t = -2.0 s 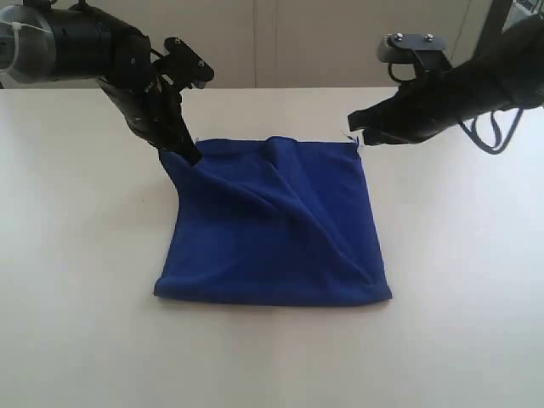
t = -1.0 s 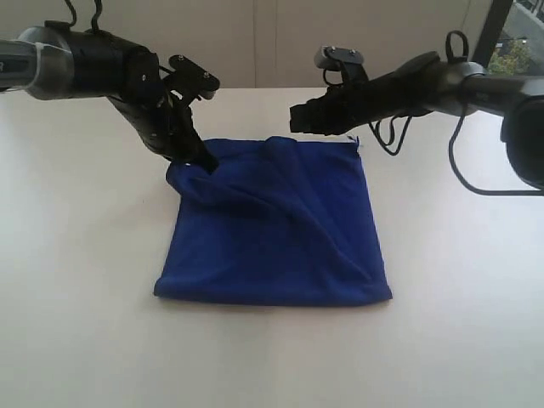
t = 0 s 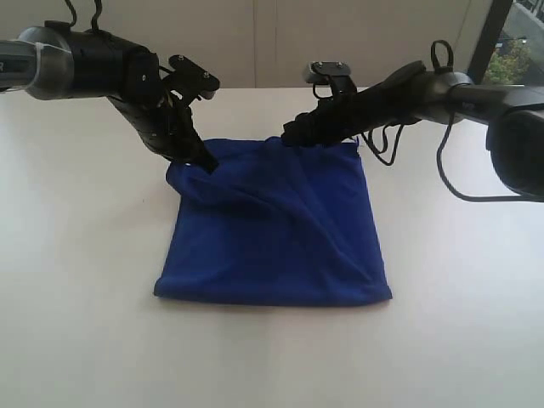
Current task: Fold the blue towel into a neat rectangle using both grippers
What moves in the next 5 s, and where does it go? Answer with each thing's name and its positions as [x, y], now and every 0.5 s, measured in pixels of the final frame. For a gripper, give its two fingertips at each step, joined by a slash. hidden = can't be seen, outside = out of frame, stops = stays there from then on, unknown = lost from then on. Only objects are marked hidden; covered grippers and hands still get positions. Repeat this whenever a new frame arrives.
robot's left gripper: [188, 153]/[191, 155] [188, 153]/[191, 155] [188, 153]/[191, 155] [188, 153]/[191, 155] [188, 153]/[191, 155] [188, 153]/[191, 155] [190, 149]/[194, 151] [190, 149]/[194, 151] [190, 149]/[194, 151] [190, 149]/[194, 151] [192, 131]/[195, 133]
robot's right gripper: [281, 142]/[298, 140] [283, 147]/[296, 146] [290, 146]/[294, 145] [287, 145]/[297, 144] [286, 142]/[296, 142] [294, 138]/[295, 138] [290, 133]/[294, 133] [285, 140]/[297, 138] [284, 146]/[296, 145] [291, 143]/[292, 143] [322, 118]/[322, 118]

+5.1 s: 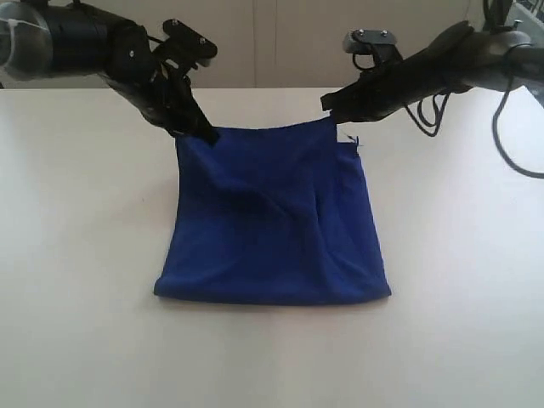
blue towel: [270, 218] [271, 217] [271, 217] [272, 237] [273, 255] [276, 257] [278, 246] [277, 235] [275, 217] [273, 207] [272, 199]
robot's left gripper: [190, 120]/[193, 122] [176, 122]/[181, 125] [161, 133]/[166, 137] [96, 155]/[102, 160] [128, 192]/[134, 197] [150, 162]/[156, 165] [160, 137]/[165, 139] [185, 133]/[190, 135] [184, 111]/[188, 113] [183, 98]/[188, 100] [180, 96]/[184, 97]
robot's right gripper: [331, 121]/[331, 121] [366, 113]/[366, 113] [407, 99]/[407, 99] [450, 132]/[450, 132] [445, 161]/[445, 161] [437, 159]/[437, 159] [420, 144]/[420, 144] [399, 132]/[399, 132] [390, 110]/[390, 110] [381, 96]/[381, 96] [382, 85]/[382, 85]

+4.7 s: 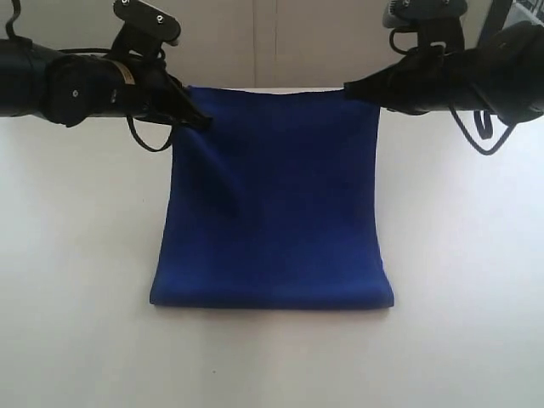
blue towel: [273, 203] [271, 196] [270, 200] [269, 203] [267, 210] [268, 214] [270, 218] stops
robot's left gripper: [185, 94]/[190, 95] [178, 91]/[182, 93] [185, 98]/[190, 99] [186, 90]/[190, 91] [190, 100]/[194, 101] [185, 98]/[199, 102] [148, 97]/[164, 100] [122, 111]/[138, 111] [140, 129]/[155, 128] [150, 129]/[165, 128] [150, 129]/[166, 127]
robot's right gripper: [380, 93]/[380, 93] [377, 79]/[377, 79] [373, 93]/[373, 93] [379, 89]/[379, 89] [381, 107]/[381, 107] [379, 110]/[379, 110] [351, 95]/[351, 95] [336, 96]/[336, 96] [330, 117]/[335, 117] [323, 132]/[333, 132] [323, 137]/[330, 137]

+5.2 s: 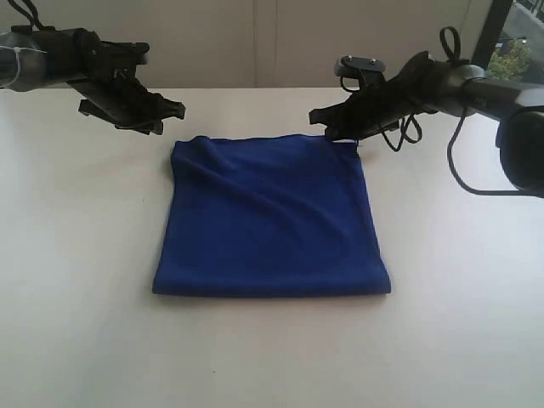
blue towel: [270, 218] [271, 215] [276, 212] [277, 212] [277, 212] [277, 212] [277, 212] [277, 212] [277, 212] [279, 208] [280, 202]
robot's left gripper: [150, 129]/[166, 127] [151, 129]/[166, 127] [151, 126]/[167, 124] [151, 126]/[167, 124] [178, 117]/[192, 116] [186, 128]/[204, 127] [194, 122]/[211, 122] [194, 128]/[211, 129] [201, 127]/[203, 127] [207, 110]/[209, 110] [208, 106]/[210, 106]
robot's right gripper: [327, 136]/[327, 137] [332, 113]/[333, 113] [355, 118]/[355, 118] [354, 135]/[354, 135] [354, 134]/[354, 135] [354, 134]/[354, 135] [354, 134]/[354, 135] [354, 134]/[354, 135] [354, 134]/[354, 134] [356, 115]/[356, 115] [367, 104]/[367, 104]

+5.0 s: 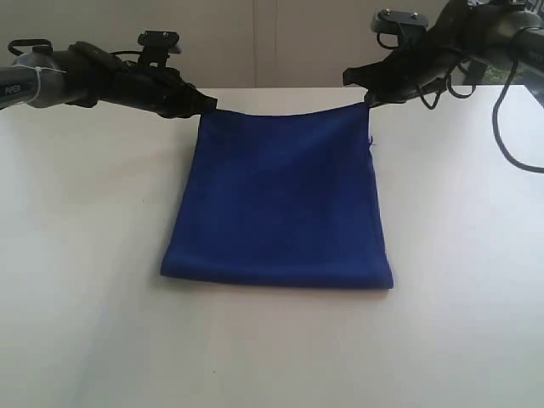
blue towel: [280, 202] [282, 199] [284, 196] [285, 200] [283, 208] [283, 209] [283, 209] [286, 205] [292, 196] [292, 187] [295, 186]
robot's left gripper: [208, 106]/[210, 106] [209, 106]/[212, 106] [215, 84]/[217, 84] [215, 86]/[217, 86] [214, 114]/[216, 114] [215, 113]/[217, 113] [215, 113]/[217, 112] [227, 106]/[229, 106] [231, 91]/[233, 91] [224, 60]/[226, 60] [225, 68]/[227, 67]
robot's right gripper: [367, 104]/[367, 104] [374, 106]/[374, 106] [369, 90]/[369, 90] [386, 91]/[386, 91] [371, 123]/[372, 123] [352, 131]/[368, 134] [359, 134]/[359, 134] [364, 108]/[364, 108] [389, 95]/[389, 95] [380, 64]/[380, 64] [402, 68]/[402, 68]

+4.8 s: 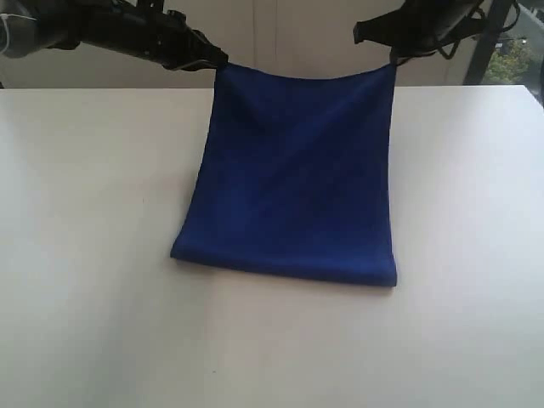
blue towel: [295, 181] [296, 195] [295, 198] [294, 203] [293, 205] [293, 206] [293, 206] [293, 206] [293, 206] [292, 207] [290, 210]
robot's left gripper: [224, 61]/[227, 61] [225, 93]/[228, 93] [230, 99]/[232, 99] [227, 104]/[232, 105] [218, 102]/[238, 105] [198, 117]/[199, 116] [189, 143]/[191, 143] [202, 181]/[204, 182] [204, 214]/[206, 215] [203, 233]/[205, 234] [202, 248]/[204, 249]
robot's right gripper: [397, 62]/[397, 62] [389, 104]/[389, 104] [383, 112]/[383, 112] [381, 111]/[392, 109] [379, 113]/[395, 111] [398, 118]/[398, 118] [385, 148]/[385, 148] [380, 194]/[380, 194] [380, 215]/[380, 215] [376, 225]/[376, 225] [377, 215]/[377, 215]

